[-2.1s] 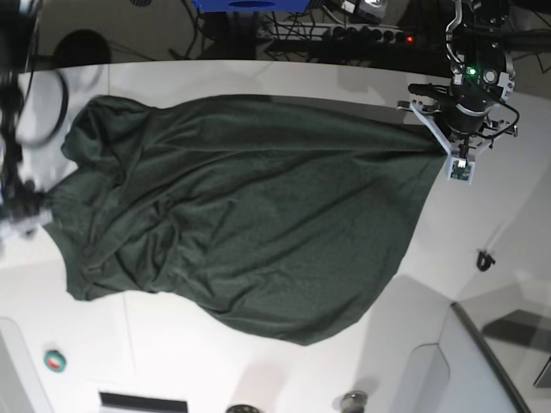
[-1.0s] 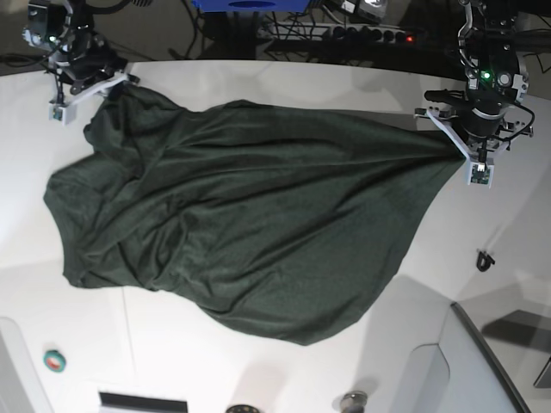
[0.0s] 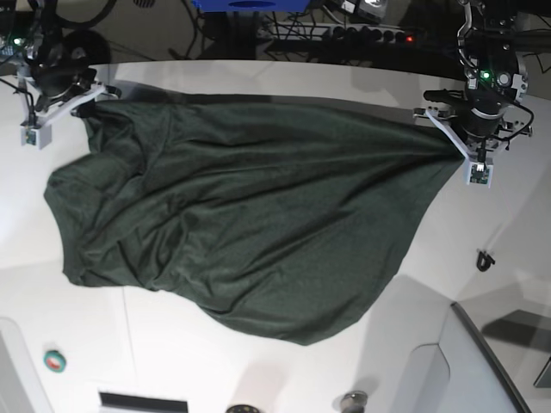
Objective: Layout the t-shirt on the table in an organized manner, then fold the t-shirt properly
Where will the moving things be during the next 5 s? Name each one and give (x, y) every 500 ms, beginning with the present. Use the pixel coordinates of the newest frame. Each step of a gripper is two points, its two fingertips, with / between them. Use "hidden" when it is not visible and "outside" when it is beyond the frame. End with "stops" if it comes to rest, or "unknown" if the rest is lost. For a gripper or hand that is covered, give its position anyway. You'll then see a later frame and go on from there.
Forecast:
dark green t-shirt: (247, 208) (256, 211) (266, 214) (270, 215) (269, 217) (268, 218) (267, 218) (267, 218) (255, 207) (246, 203) (242, 202)
robot's right gripper: (93, 119)/(92, 118) (143, 185)/(143, 185) (245, 202)/(221, 207) (149, 185)/(139, 183) (80, 221)/(72, 219) (133, 193)/(107, 190) (144, 193)/(118, 189) (138, 184)/(135, 183) (91, 147)/(89, 147) (12, 132)/(10, 131) outside

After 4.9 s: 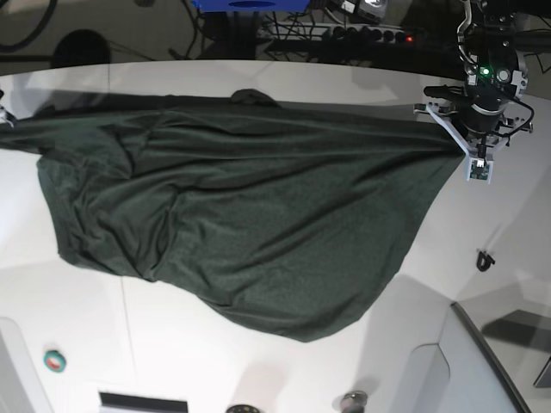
robot's right gripper: outside outside (117, 171)/(114, 170) (229, 200)/(200, 207) (47, 168)/(43, 166) (103, 171)/(91, 170) (103, 173)/(89, 172) (93, 175)/(79, 173) (72, 162)/(71, 161) (83, 158)/(65, 154) (75, 145)/(74, 145)

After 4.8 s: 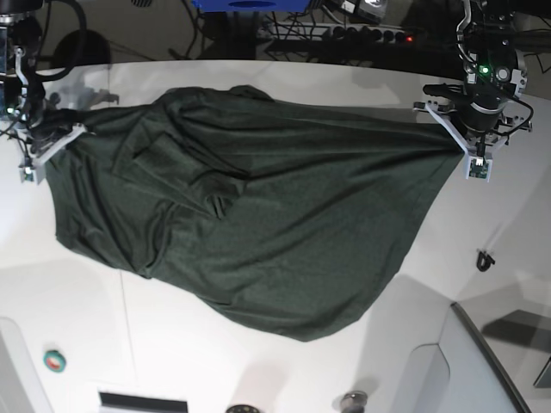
dark green t-shirt: (247, 201) (247, 199) (247, 198) (247, 196) (247, 187) (246, 183) (246, 181) (246, 181) (245, 181) (246, 182) (253, 180)
robot's left gripper: (463, 147)/(462, 147) (463, 147)/(462, 147) (463, 147)/(462, 147) (463, 146)/(462, 146) (465, 140)/(464, 140) (466, 130)/(465, 130) (476, 124)/(455, 121) (497, 165)/(445, 162) (469, 154)/(418, 147) stops
robot's right gripper: (77, 148)/(73, 147) (77, 134)/(76, 134) (85, 129)/(71, 127) (78, 119)/(77, 119) (74, 105)/(73, 105) (69, 161)/(50, 158) (61, 232)/(41, 223) (73, 241)/(53, 232) (75, 234)/(74, 234) (90, 242)/(89, 242) (129, 138)/(121, 139)

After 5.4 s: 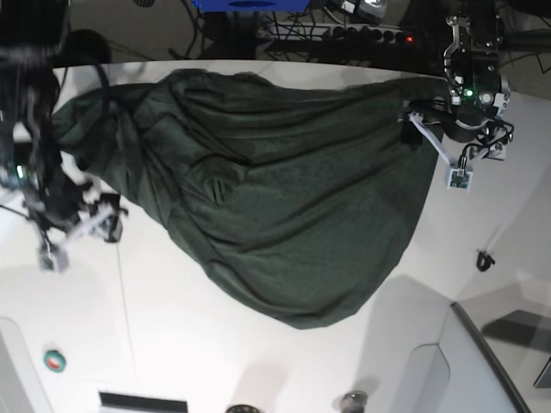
dark green t-shirt: (258, 178) (262, 178) (262, 178) (262, 178) (262, 178) (259, 182) (254, 188) (250, 193) stops
robot's left gripper: (469, 156)/(419, 149) (467, 147)/(417, 140) (467, 147)/(417, 139) (467, 147)/(417, 139) (467, 147)/(418, 140) (465, 139)/(417, 132) (460, 131)/(414, 125) (465, 128)/(419, 123) (467, 126)/(421, 119) stops
robot's right gripper: (123, 238)/(91, 234) (167, 238)/(146, 234) (157, 234)/(156, 234) (167, 238)/(149, 235) (158, 224)/(157, 224) (154, 257)/(152, 257) (109, 277)/(107, 277) (66, 296)/(65, 295) (63, 276)/(50, 265) (72, 297)/(50, 282) (80, 275)/(57, 265)

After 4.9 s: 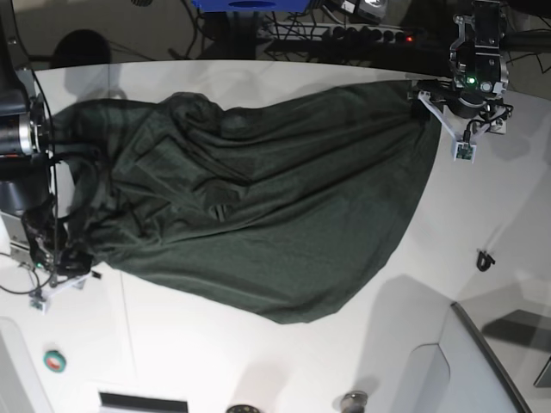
dark green t-shirt: (249, 193) (248, 193) (243, 192) (245, 187) (255, 180) (257, 178) (257, 178) (257, 189) (251, 197) (255, 194) (261, 189)
robot's right gripper: (79, 280)/(55, 271) (76, 265)/(75, 264) (41, 284)/(40, 283) (92, 251)/(91, 251) (195, 186)/(187, 187) (125, 247)/(105, 239) (125, 233)/(122, 232) (100, 298)/(98, 297) (97, 342)/(94, 341) (215, 191)/(203, 193) (177, 257)/(157, 256)

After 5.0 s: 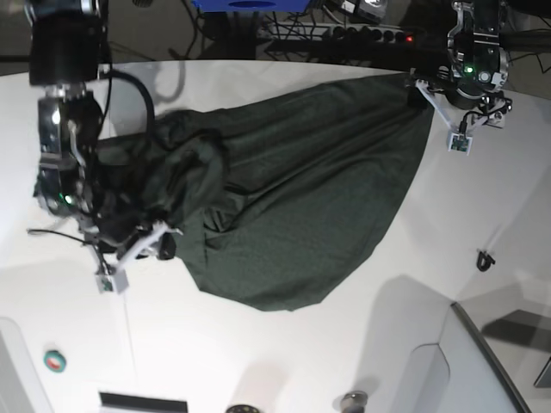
robot's left gripper: (472, 121)/(425, 112) (472, 121)/(425, 112) (472, 121)/(425, 112) (472, 121)/(425, 112) (489, 119)/(443, 112) (489, 118)/(443, 112) (488, 121)/(442, 115) (445, 130)/(426, 126) (422, 113)/(421, 113) (427, 114)/(427, 114) (435, 100)/(435, 100)
robot's right gripper: (177, 257)/(157, 256) (179, 244)/(160, 242) (178, 243)/(159, 240) (166, 264)/(165, 264) (112, 321)/(110, 321) (171, 386)/(170, 386) (270, 262)/(230, 283) (113, 234)/(102, 233) (134, 210)/(103, 206) (96, 262)/(95, 262) (47, 312)/(24, 301)

